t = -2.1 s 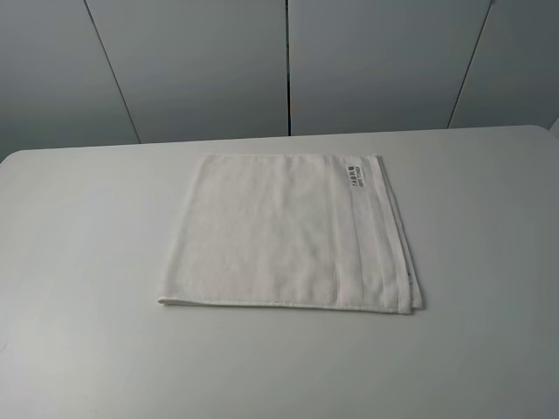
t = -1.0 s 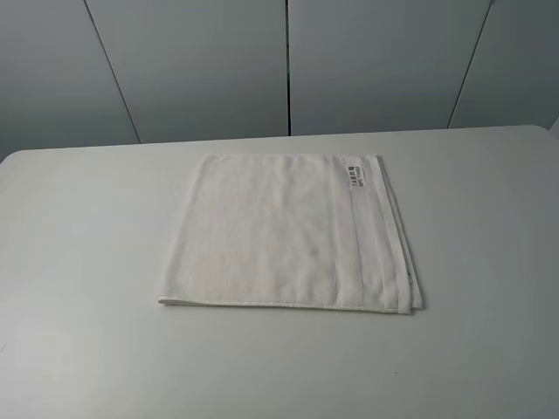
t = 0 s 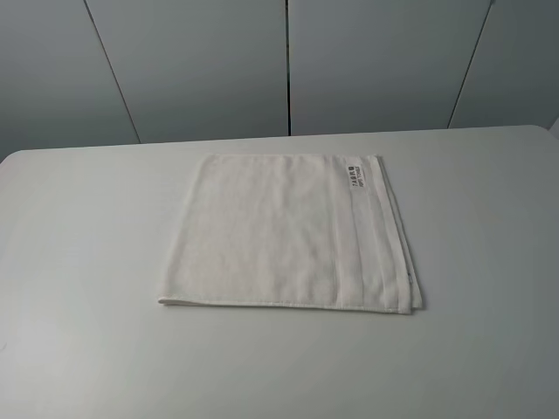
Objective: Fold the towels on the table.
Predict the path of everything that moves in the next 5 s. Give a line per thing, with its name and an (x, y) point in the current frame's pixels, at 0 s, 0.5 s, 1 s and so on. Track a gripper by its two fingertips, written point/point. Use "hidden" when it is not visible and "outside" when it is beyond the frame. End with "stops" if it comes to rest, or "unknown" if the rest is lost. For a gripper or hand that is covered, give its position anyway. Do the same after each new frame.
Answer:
left gripper: outside outside outside outside outside (103, 244)/(85, 194) (143, 288)/(143, 235) (166, 315)/(176, 260) (167, 320)/(179, 266) (168, 325)/(181, 272) (169, 326)/(181, 272)
right gripper: outside outside outside outside (513, 200)/(548, 142) (441, 233)/(492, 176) (438, 241)/(482, 185) (435, 252)/(471, 195) (433, 265)/(460, 207) (432, 279)/(449, 219) (428, 297)/(430, 236)

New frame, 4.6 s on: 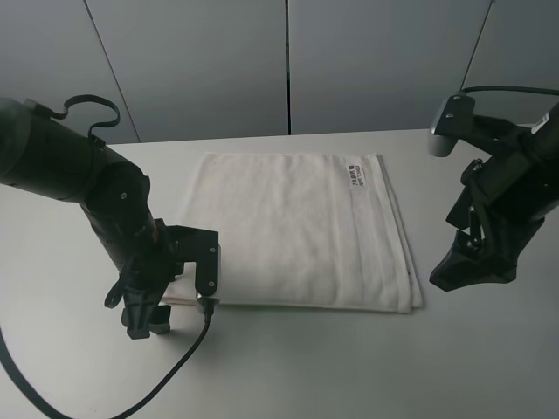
left gripper: (168, 326)/(181, 272) (169, 326)/(182, 272) (171, 326)/(182, 272) (171, 326)/(183, 272) (172, 326)/(183, 272) (172, 326)/(183, 272) (173, 326)/(183, 272) (175, 320)/(183, 274) (177, 299)/(180, 282) (174, 285)/(175, 279) (170, 268)/(171, 262)
right gripper: (431, 280)/(448, 220) (427, 299)/(427, 238) (423, 319)/(407, 256) (421, 330)/(398, 266) (418, 336)/(396, 274) (413, 332)/(394, 276) (397, 311)/(389, 288) (392, 304)/(388, 291) (389, 303)/(387, 292) (387, 305)/(385, 296) (388, 296)/(388, 287)

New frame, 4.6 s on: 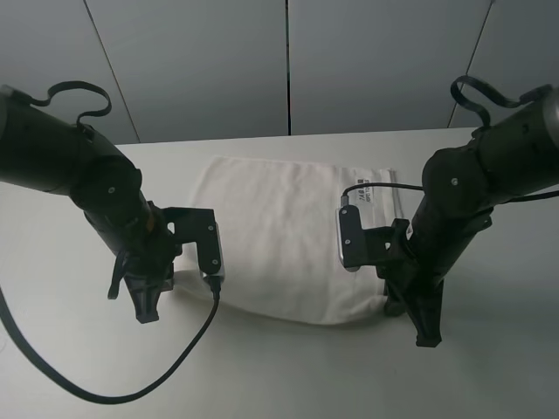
white towel: (292, 242) (293, 240) (295, 238) (297, 237) (301, 228) (306, 219) (304, 213) (303, 220) (303, 226) stops
left gripper: (172, 283)/(174, 277) (169, 262)/(170, 256) (166, 242)/(166, 236) (163, 222)/(163, 216) (173, 204)/(172, 198) (183, 186)/(182, 180) (187, 173)/(186, 167) (195, 173)/(188, 162) (196, 172)/(187, 156) (197, 182)/(171, 166) (207, 202)/(164, 190)
right gripper: (386, 306)/(385, 297) (389, 292)/(390, 283) (392, 278)/(394, 270) (396, 264)/(398, 256) (402, 230)/(405, 222) (409, 196)/(411, 188) (399, 181)/(402, 173) (391, 194)/(385, 175) (389, 197)/(374, 172) (392, 188)/(420, 174) (398, 195)/(473, 188)

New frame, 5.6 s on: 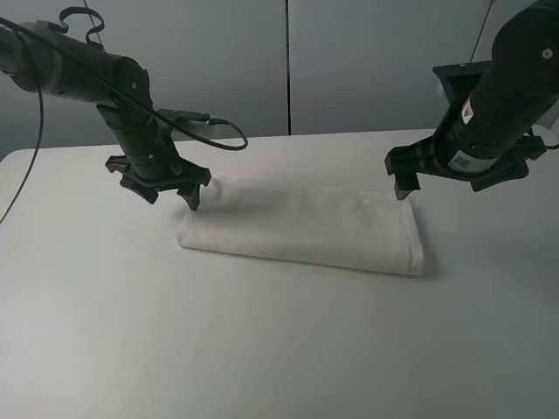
white towel: (303, 226) (303, 226) (303, 226) (303, 226) (303, 226) (303, 226) (303, 227) (303, 227) (303, 226) (301, 222) (288, 211)
left gripper: (195, 209)/(153, 203) (196, 217)/(156, 210) (197, 220)/(157, 212) (197, 220)/(157, 212) (196, 221)/(157, 212) stops
right gripper: (400, 199)/(475, 191) (399, 200)/(473, 192) (398, 200)/(473, 193) (399, 211)/(471, 206) (392, 222)/(459, 219) (379, 228)/(441, 227) (372, 234)/(432, 234) (381, 235)/(412, 232) (388, 229)/(402, 223) (383, 215)/(396, 208) (349, 177)/(362, 171)

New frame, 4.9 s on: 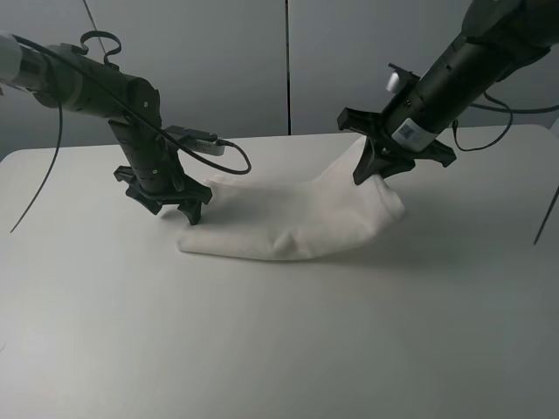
white towel: (293, 213) (265, 203) (258, 204) (250, 205) (247, 205) (246, 204) (244, 206) (244, 213) stops
left gripper: (194, 224)/(156, 214) (194, 224)/(156, 214) (196, 222)/(158, 212) (198, 219)/(160, 209) (191, 188)/(151, 179) (186, 121)/(142, 118) (198, 101)/(156, 102) (205, 100)/(163, 103) (205, 101)/(163, 103) (154, 89)/(120, 91) (77, 70)/(56, 73)
right gripper: (357, 183)/(370, 177) (307, 147)/(320, 142) (283, 147)/(296, 143) (259, 147)/(272, 144) (250, 147)/(262, 144) (252, 142)/(264, 140) (242, 146)/(254, 145) (233, 165)/(246, 165) (211, 157)/(249, 173) (257, 130)/(296, 144) (335, 96)/(364, 100)

